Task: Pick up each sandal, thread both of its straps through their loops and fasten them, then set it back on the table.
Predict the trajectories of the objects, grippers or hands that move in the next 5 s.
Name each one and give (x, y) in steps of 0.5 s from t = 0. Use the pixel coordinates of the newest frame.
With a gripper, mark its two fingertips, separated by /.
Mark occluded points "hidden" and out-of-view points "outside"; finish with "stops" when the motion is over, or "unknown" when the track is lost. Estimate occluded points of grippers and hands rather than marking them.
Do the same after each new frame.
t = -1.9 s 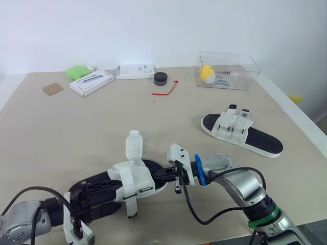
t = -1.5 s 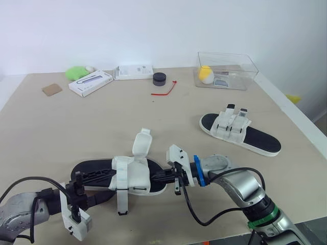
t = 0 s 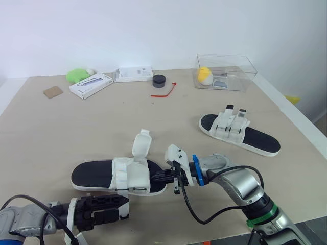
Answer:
left gripper: (129, 200)/(126, 215) (130, 220)/(130, 224) (132, 213)/(131, 217) (134, 163)/(134, 166) (131, 133)/(132, 136) (124, 134)/(125, 136) (121, 135)/(122, 138) (123, 140)/(124, 142) (125, 145)/(126, 147) (126, 146)/(127, 149) (124, 149)/(128, 154)

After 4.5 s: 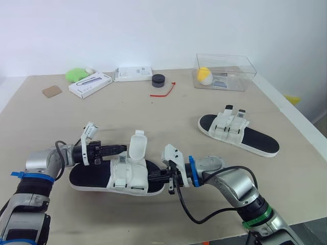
left gripper: (126, 146)/(127, 149) (124, 149)/(128, 154) (120, 136)/(127, 143) (129, 130)/(133, 136) (137, 124)/(138, 128) (146, 118)/(144, 121) (155, 134)/(153, 138) (144, 129)/(150, 141) (141, 122)/(148, 149) (144, 133)/(148, 160) (143, 150)/(146, 178)

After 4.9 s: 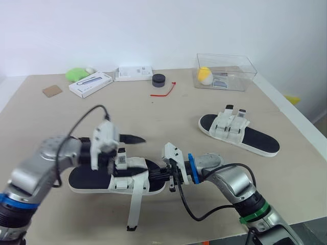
left gripper: (146, 141)/(148, 169) (132, 186)/(135, 211) (126, 206)/(130, 225) (132, 185)/(135, 197) (137, 165)/(140, 168) (138, 165)/(140, 167) (140, 169)/(142, 171) (143, 172)/(145, 174) (143, 174)/(145, 177) (141, 178)/(143, 181) (141, 186)/(143, 188)

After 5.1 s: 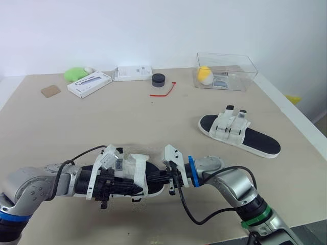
black and white strap sandal: (116, 179) (116, 179) (117, 179) (117, 178) (117, 178) (118, 177) (120, 175) (124, 171) stops
left gripper: (141, 187)/(143, 189) (148, 178)/(150, 180) (129, 194)/(132, 211) (125, 203)/(128, 221) (131, 207)/(133, 218) (138, 211)/(139, 214) (125, 193)/(126, 218) (125, 186)/(123, 215) (125, 187)/(123, 204) (132, 194)/(128, 207) (135, 205)/(131, 213)

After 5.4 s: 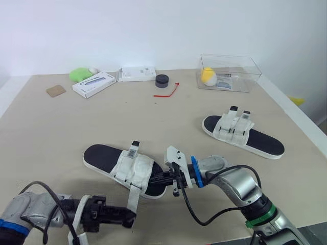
left gripper: (136, 214)/(134, 219) (143, 189)/(142, 192) (140, 150)/(142, 152) (142, 146)/(144, 149) (149, 143)/(150, 146) (147, 152)/(148, 155) (148, 150)/(149, 157) (150, 144)/(150, 162) (141, 122)/(143, 143) (127, 110)/(127, 134) (125, 136)/(118, 157)
right gripper: (149, 179)/(150, 181) (149, 179)/(149, 181) (147, 178)/(148, 181) (146, 178)/(147, 181) (148, 177)/(148, 180) (147, 178)/(147, 180) (146, 178)/(147, 180) (146, 178)/(146, 180) (149, 173)/(149, 175) (162, 150)/(160, 160) (173, 126)/(169, 146)

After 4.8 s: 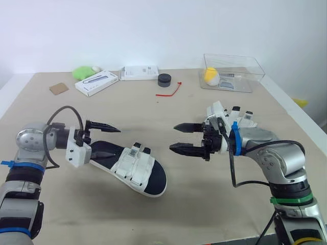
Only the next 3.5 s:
black and white strap sandal: (127, 168) (129, 169) (132, 169) (113, 140) (84, 128) (77, 128) stops
left gripper: (121, 131)/(115, 155) (130, 143)/(123, 161) (138, 155)/(130, 166) (120, 125)/(119, 136) (90, 109)/(96, 118) (83, 107)/(91, 117) (83, 110)/(96, 122) (83, 112)/(100, 127)
right gripper: (173, 128)/(169, 148) (173, 122)/(169, 144) (173, 117)/(168, 141) (167, 112)/(161, 136) (163, 107)/(157, 130) (168, 110)/(161, 132) (178, 117)/(171, 136) (188, 123)/(181, 141)

